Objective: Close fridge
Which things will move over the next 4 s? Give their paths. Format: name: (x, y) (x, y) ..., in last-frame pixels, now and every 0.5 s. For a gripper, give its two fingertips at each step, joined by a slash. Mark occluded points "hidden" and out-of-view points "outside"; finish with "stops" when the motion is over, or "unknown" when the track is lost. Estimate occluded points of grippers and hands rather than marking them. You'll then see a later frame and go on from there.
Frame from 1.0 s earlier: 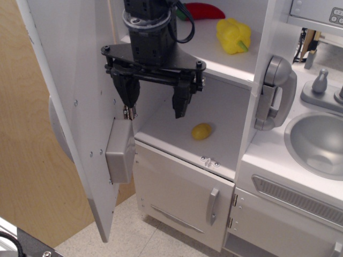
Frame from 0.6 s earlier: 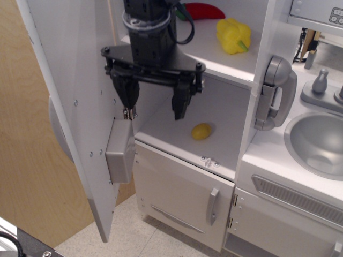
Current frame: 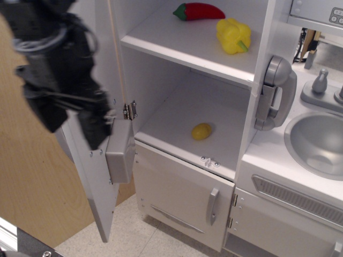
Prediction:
white fridge door with dispenser: (85, 92) (85, 92) (85, 92) (116, 94) (151, 96) (175, 89) (182, 87) (186, 83) (186, 81)
black robot gripper: (53, 132)/(94, 149) (18, 117)/(53, 133) (0, 88)/(29, 100) (42, 67)/(81, 75) (92, 56)/(133, 61) (124, 49)/(165, 52) (139, 35)/(180, 36) (146, 28)/(186, 27) (150, 29)/(190, 28)

